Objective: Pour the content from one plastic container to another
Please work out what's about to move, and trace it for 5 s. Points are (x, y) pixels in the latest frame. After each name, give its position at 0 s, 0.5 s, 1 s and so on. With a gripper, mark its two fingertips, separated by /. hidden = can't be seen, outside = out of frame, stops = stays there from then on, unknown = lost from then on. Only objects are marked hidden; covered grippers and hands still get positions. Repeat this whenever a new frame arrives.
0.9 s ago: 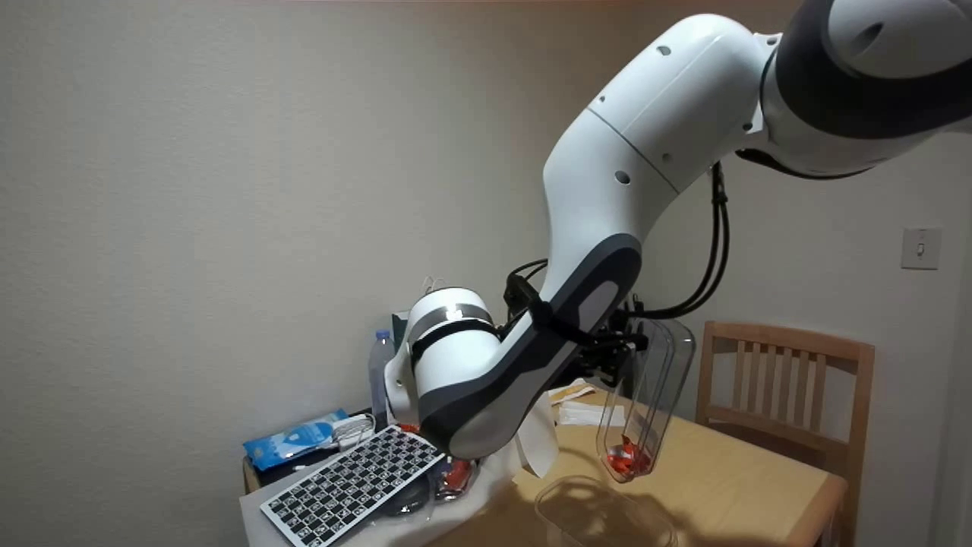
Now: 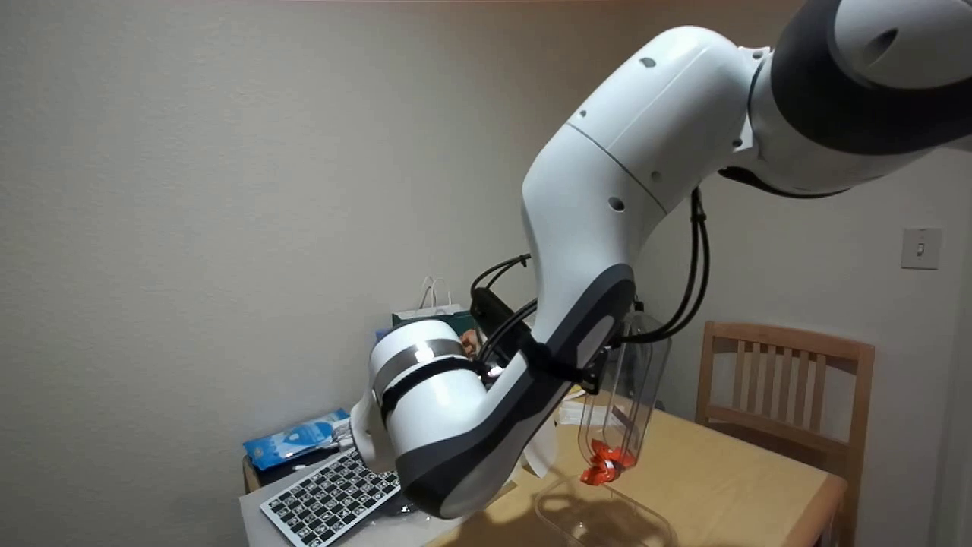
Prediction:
clear rectangular plastic container: (624, 392) (624, 400) (636, 412) (624, 403) (607, 398) (604, 395) (605, 392) (606, 382) (607, 387) (617, 403) (656, 404)
red wrapped candies: (606, 463) (611, 479) (612, 527) hidden hidden hidden hidden (586, 539) (586, 539) hidden (586, 539)
gripper: (614, 335)/(617, 337) (612, 345)/(616, 347) (620, 349)/(623, 351) (606, 343)/(609, 345) (583, 336)/(587, 338) (579, 339)/(583, 341) (576, 347)/(580, 348) (573, 337)/(577, 339) (572, 340)/(576, 342) (584, 365)/(588, 366) (640, 342)/(643, 344)

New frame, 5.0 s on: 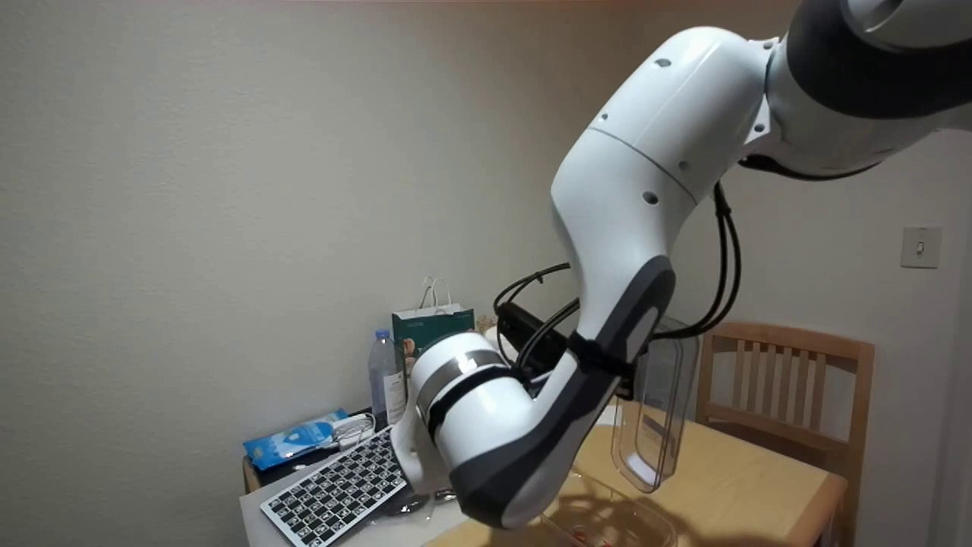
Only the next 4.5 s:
clear rectangular plastic container: (656, 404) (713, 421) (697, 408) (688, 418) (700, 442) (699, 469) (667, 471) (686, 493) (693, 523) (693, 523)
translucent plastic tub: (604, 526) (604, 526) (604, 526) (604, 526) (604, 526) (604, 526) (602, 524) (595, 534) stops
gripper: (640, 342)/(643, 344) (717, 359)/(720, 361) (713, 358)/(715, 361) (699, 362)/(701, 365) (726, 404)/(728, 407) (726, 425)/(728, 428) (691, 432)/(693, 435) (713, 462)/(715, 465) (706, 461)/(720, 478) (688, 412)/(712, 449)

